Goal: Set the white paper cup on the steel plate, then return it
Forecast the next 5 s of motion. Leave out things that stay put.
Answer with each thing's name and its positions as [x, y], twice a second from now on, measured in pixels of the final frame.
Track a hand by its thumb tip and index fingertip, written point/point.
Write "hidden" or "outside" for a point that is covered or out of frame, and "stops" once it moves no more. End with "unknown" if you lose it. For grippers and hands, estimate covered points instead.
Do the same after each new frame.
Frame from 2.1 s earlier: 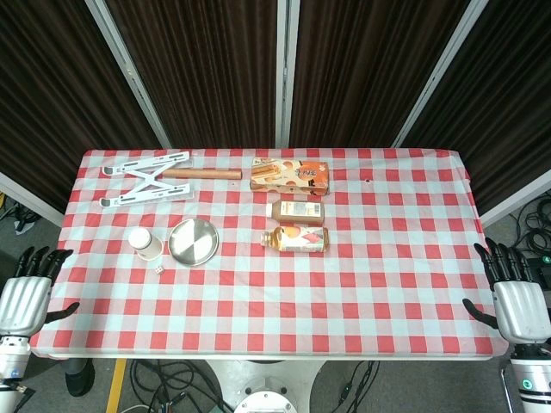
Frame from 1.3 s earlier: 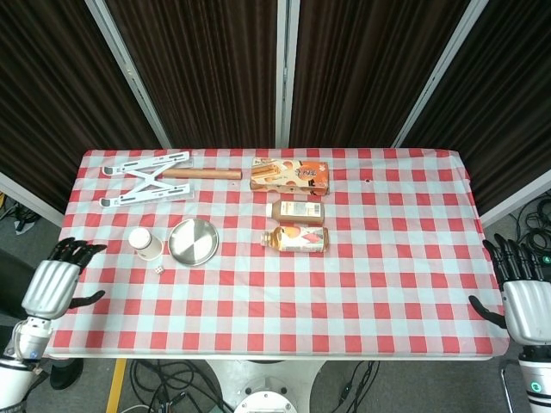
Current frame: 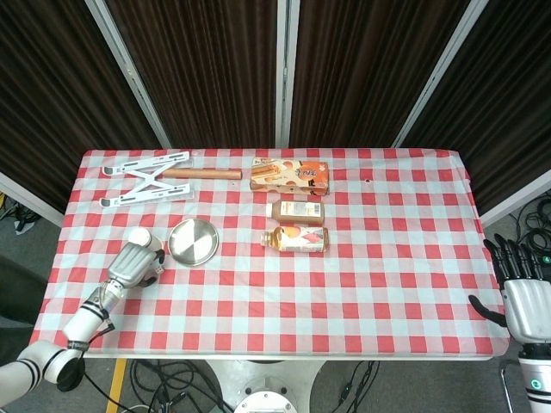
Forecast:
white paper cup: [146, 244] [146, 244] [146, 244] [146, 244] [146, 244] [146, 244] [146, 244] [146, 244] [156, 242] [178, 236] [187, 239]
small white die: [159, 269] [159, 270] [170, 266] [187, 249] [186, 245] [186, 245] [186, 245] [186, 245] [186, 245] hidden hidden
left robot hand: [156, 278]/[161, 262] [158, 275]/[161, 264] [168, 271]/[171, 259] [185, 254]/[189, 239] [178, 251]/[186, 223] [144, 259]/[139, 223] [143, 256]/[130, 219] [152, 251]/[141, 224] [161, 246]/[152, 225] [183, 241]/[177, 219] [193, 244]/[188, 222]

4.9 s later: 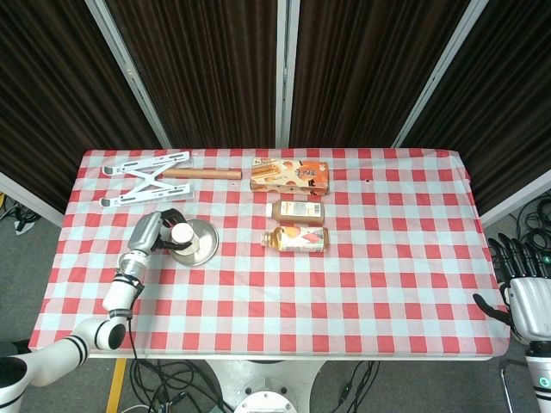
white paper cup: [185, 238] [195, 239] [191, 237] [187, 234] [196, 238] [197, 240] [187, 236] [188, 235] [193, 238] [192, 237] [184, 231]
left robot hand: [190, 244]/[185, 222] [204, 248]/[200, 225] [200, 244]/[194, 222] [193, 238]/[186, 217] [202, 244]/[197, 222] [204, 247]/[200, 226] [194, 241]/[188, 220] [194, 241]/[188, 219] [202, 246]/[197, 224] [200, 245]/[195, 224] [189, 236]/[182, 214]

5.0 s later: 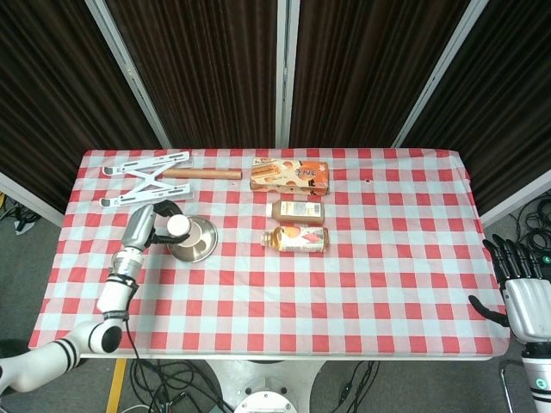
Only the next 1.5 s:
white paper cup: [184, 231] [140, 231] stops
left robot hand: [189, 236]/[182, 214] [147, 235]/[137, 215] [128, 240]/[115, 204] [97, 251]/[82, 208]

